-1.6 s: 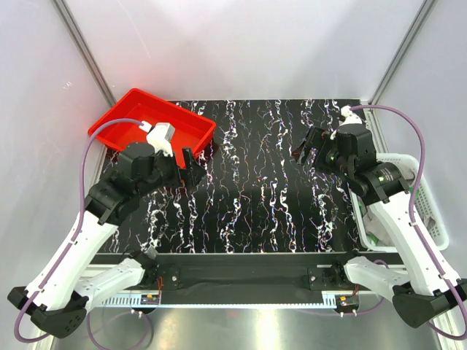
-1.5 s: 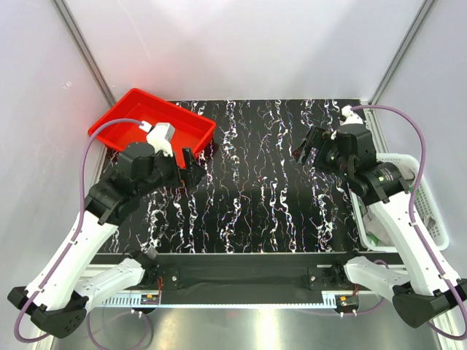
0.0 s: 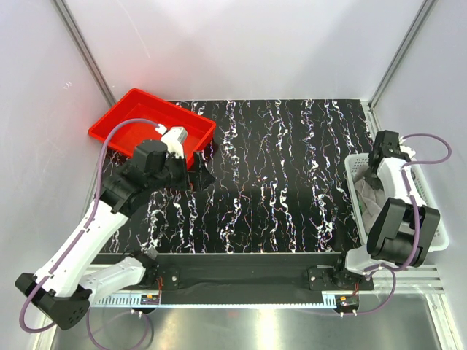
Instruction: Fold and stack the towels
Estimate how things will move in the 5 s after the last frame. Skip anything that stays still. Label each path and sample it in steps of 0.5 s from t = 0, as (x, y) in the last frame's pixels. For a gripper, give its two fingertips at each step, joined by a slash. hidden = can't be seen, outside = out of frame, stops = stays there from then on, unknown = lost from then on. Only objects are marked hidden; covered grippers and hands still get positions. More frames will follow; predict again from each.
grey towel: (390, 203) (357, 200) (324, 198) (291, 196) (281, 195) (281, 195) (280, 195) (280, 195) (276, 181) (263, 168) (260, 169)
robot's left gripper: (191, 176)/(215, 179) (189, 173)/(213, 175) (174, 162)/(199, 159) (184, 186)/(205, 182) (199, 198)/(214, 195) (205, 201)/(220, 199) (213, 200)/(213, 200) (210, 200)/(210, 200) (192, 114)/(192, 114) (167, 115)/(167, 115) (174, 114)/(174, 114)
robot's right gripper: (375, 187)/(375, 187) (363, 121)/(363, 121) (271, 167)/(271, 167) (256, 166)/(267, 166) (255, 173)/(264, 174) (263, 171)/(271, 173) (262, 166)/(268, 168) (265, 166)/(265, 166) (288, 84)/(288, 84) (341, 109)/(341, 109) (345, 102)/(345, 102)

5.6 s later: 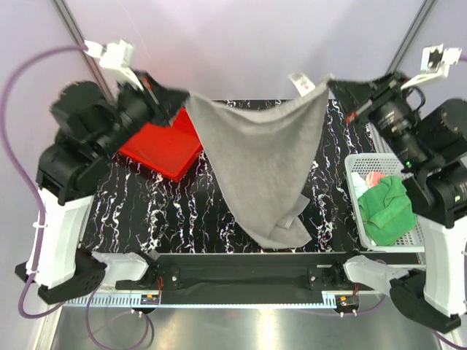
grey towel: (263, 162) (296, 162) (340, 197) (306, 218) (303, 219) (303, 221) (302, 220) (301, 218) (301, 218) (301, 218) (297, 217)
robot's left gripper: (187, 92)/(187, 92) (165, 85)/(165, 85) (157, 90)/(157, 90) (212, 178)/(225, 180) (213, 179)/(227, 179) (243, 178)/(256, 178) (241, 179)/(254, 179) (229, 181)/(243, 180) (215, 180)/(230, 179) (212, 184)/(228, 183) (201, 184)/(217, 182)
robot's right gripper: (332, 81)/(332, 81) (360, 77)/(360, 77) (410, 106)/(410, 106) (286, 137)/(286, 137) (254, 126)/(261, 130) (290, 145)/(297, 148) (295, 194)/(306, 200) (290, 199)/(299, 207) (292, 202)/(300, 210) (292, 207)/(301, 215) (276, 201)/(276, 201)

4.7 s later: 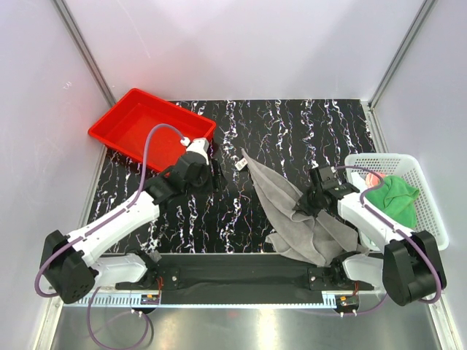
grey towel: (301, 218) (293, 216) (285, 214) (285, 214) (286, 214) (284, 214) (282, 214) (276, 212) (275, 211) (275, 210) (273, 199)
robot's left gripper: (211, 183)/(227, 182) (185, 185)/(202, 181) (199, 202)/(216, 201) (214, 222)/(230, 222) (229, 227)/(243, 227) (227, 225)/(227, 225) (215, 212)/(215, 212) (188, 204)/(200, 200) (188, 206)/(201, 202) (203, 198)/(203, 198) (199, 173)/(199, 173)
robot's right gripper: (295, 209)/(295, 209) (238, 208)/(242, 209) (240, 154)/(252, 154) (243, 148)/(254, 148) (243, 154)/(254, 155) (240, 158)/(250, 155) (240, 156)/(247, 151) (248, 153)/(256, 149) (249, 152)/(258, 147) (250, 148)/(256, 147) (256, 136)/(256, 136)

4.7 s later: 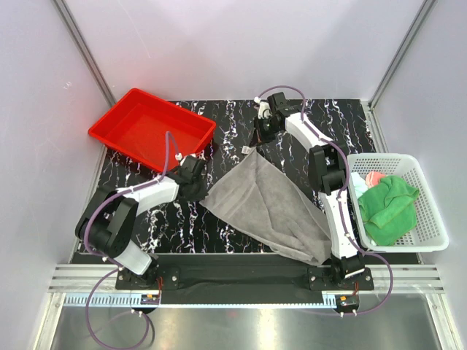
grey towel: (275, 210) (272, 189) (269, 169) (273, 167) (282, 172) (283, 159) (285, 152) (285, 154) (285, 156) (282, 161) (281, 165)
robot's left gripper: (203, 198)/(203, 198) (194, 122)/(194, 122) (182, 90)/(182, 90) (191, 120)/(191, 120) (206, 66)/(206, 66) (208, 51)/(208, 51) (220, 97)/(224, 98) (219, 165)/(232, 167) (228, 184)/(241, 184) (212, 206)/(212, 206) (222, 184)/(239, 184)
robot's right gripper: (252, 146)/(252, 146) (262, 105)/(262, 105) (298, 61)/(298, 61) (354, 115)/(354, 115) (335, 53)/(335, 53) (306, 53)/(306, 53) (294, 93)/(294, 93) (298, 108)/(298, 108) (300, 128)/(300, 128) (302, 157)/(302, 157) (301, 166)/(301, 166)

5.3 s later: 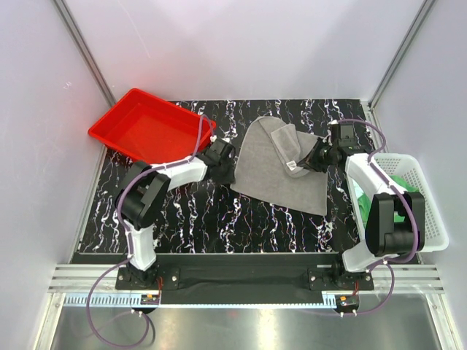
grey towel: (281, 165) (268, 178) (258, 188) (258, 188) (258, 188) (258, 188) (258, 188) (259, 191) (260, 193) (268, 191) (275, 183)
robot's left gripper: (229, 182)/(235, 182) (200, 211)/(215, 210) (222, 149)/(237, 147) (230, 155)/(241, 155) (236, 154)/(243, 154) (238, 156)/(241, 156) (229, 163)/(229, 163) (223, 108)/(223, 108) (222, 163)/(222, 163) (207, 103)/(207, 103) (188, 107)/(188, 107)
robot's right gripper: (299, 165)/(299, 165) (298, 182)/(298, 182) (288, 184)/(288, 184) (287, 184)/(287, 184) (286, 185)/(286, 185) (286, 185)/(286, 185) (298, 184)/(298, 184) (316, 134)/(316, 134) (313, 175)/(313, 175) (345, 121)/(345, 121) (413, 175)/(413, 175)

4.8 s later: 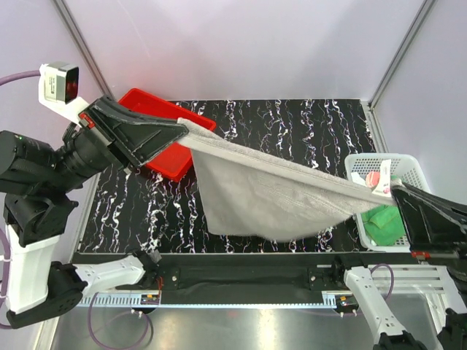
grey towel: (274, 190) (278, 170) (277, 157) (275, 151) (271, 163) (268, 176) (263, 182) stops
robot's left gripper: (186, 121)/(186, 121) (196, 66)/(196, 66) (223, 41)/(224, 41) (235, 75)/(236, 75) (230, 134)/(230, 134) (221, 180)/(221, 180) (213, 194)/(213, 194) (219, 205)/(219, 205) (219, 205)/(219, 205) (215, 204)/(216, 204) (214, 203)/(214, 203)
robot's right gripper: (401, 178)/(401, 178) (418, 107)/(418, 107) (335, 51)/(335, 51) (329, 70)/(329, 70) (316, 144)/(316, 144) (305, 197)/(306, 197) (303, 200)/(308, 205) (307, 186)/(313, 190) (303, 207)/(310, 211) (304, 216)/(311, 220) (304, 211)/(309, 214)

